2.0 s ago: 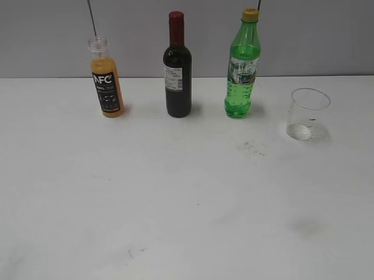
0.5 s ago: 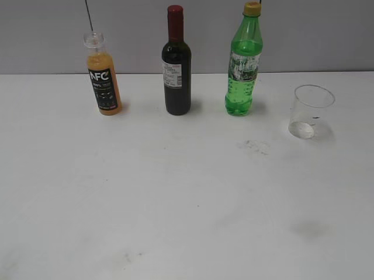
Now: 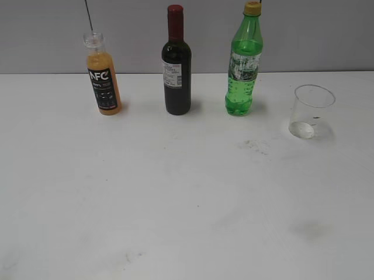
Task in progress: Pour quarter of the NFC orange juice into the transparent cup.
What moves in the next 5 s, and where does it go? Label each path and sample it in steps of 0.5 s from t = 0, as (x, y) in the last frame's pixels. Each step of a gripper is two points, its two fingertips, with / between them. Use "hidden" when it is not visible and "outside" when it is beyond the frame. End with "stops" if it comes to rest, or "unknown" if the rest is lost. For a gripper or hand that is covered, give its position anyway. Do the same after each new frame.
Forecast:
transparent plastic cup: (309, 111) (309, 111) (309, 111) (309, 111) (309, 111) (309, 111) (309, 111) (309, 111) (308, 110) (303, 114) (292, 126)
robot's right gripper: outside outside outside (369, 90)/outside (317, 119)/(355, 118) (300, 129)/(334, 129) (291, 125)/(322, 126) (286, 115)/(316, 116) (286, 118)/(313, 120) (285, 118)/(309, 119) (274, 140)/(297, 133)

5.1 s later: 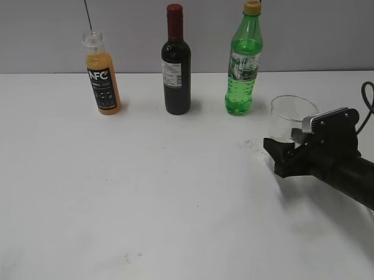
transparent plastic cup: (290, 128) (226, 129) (168, 130) (170, 146) (172, 155) (177, 155) stops
robot's right gripper: (266, 143)/(288, 133) (207, 154)/(219, 129) (151, 150)/(162, 124) (157, 167)/(170, 146) (165, 182)/(174, 158) (172, 180)/(182, 152) (193, 175)/(202, 147) (224, 137)/(234, 110) (284, 36)/(315, 15) outside outside

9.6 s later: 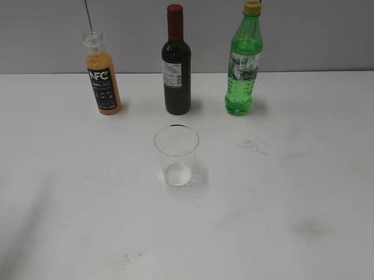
NFC orange juice bottle: (102, 75) (102, 75) (102, 75) (102, 75) (102, 75) (100, 74) (96, 80) (93, 94) (103, 108) (121, 118) (120, 112)
robot's left gripper: outside outside/(18, 47) (58, 81)/(84, 90) (82, 82)/(108, 94) (107, 78)/(131, 91) (110, 81)/(132, 91) (116, 84)/(131, 93) (96, 97)/(114, 111) (110, 114)/(123, 136) (113, 124)/(124, 148) (111, 107)/(116, 134)

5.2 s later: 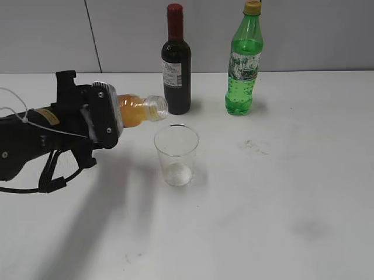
NFC orange juice bottle: (122, 111) (122, 113) (121, 113) (122, 113) (121, 112) (115, 107) (119, 103) (122, 101) (124, 105) (125, 107) (119, 103)
robot's left gripper: (118, 103)/(122, 130) (119, 101)/(121, 128) (120, 101)/(120, 128) (121, 101)/(121, 128) (121, 100)/(121, 126) (109, 99)/(114, 126) (115, 96)/(121, 123) (121, 92)/(126, 119) (123, 92)/(126, 119) (124, 92)/(124, 119) (117, 92)/(119, 119)

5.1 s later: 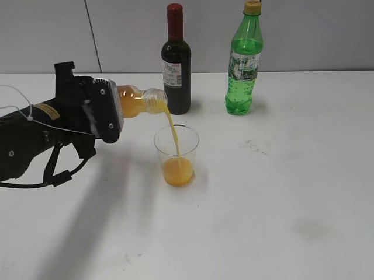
NFC orange juice bottle: (119, 103) (97, 62) (57, 55) (79, 69) (80, 73) (81, 76) stops
robot's left gripper: (116, 92)/(120, 119) (97, 76)/(121, 91) (66, 67)/(91, 72) (85, 80)/(107, 83) (78, 80)/(109, 84) (52, 75)/(88, 80) (36, 72)/(71, 76) outside/(30, 98) outside outside outside

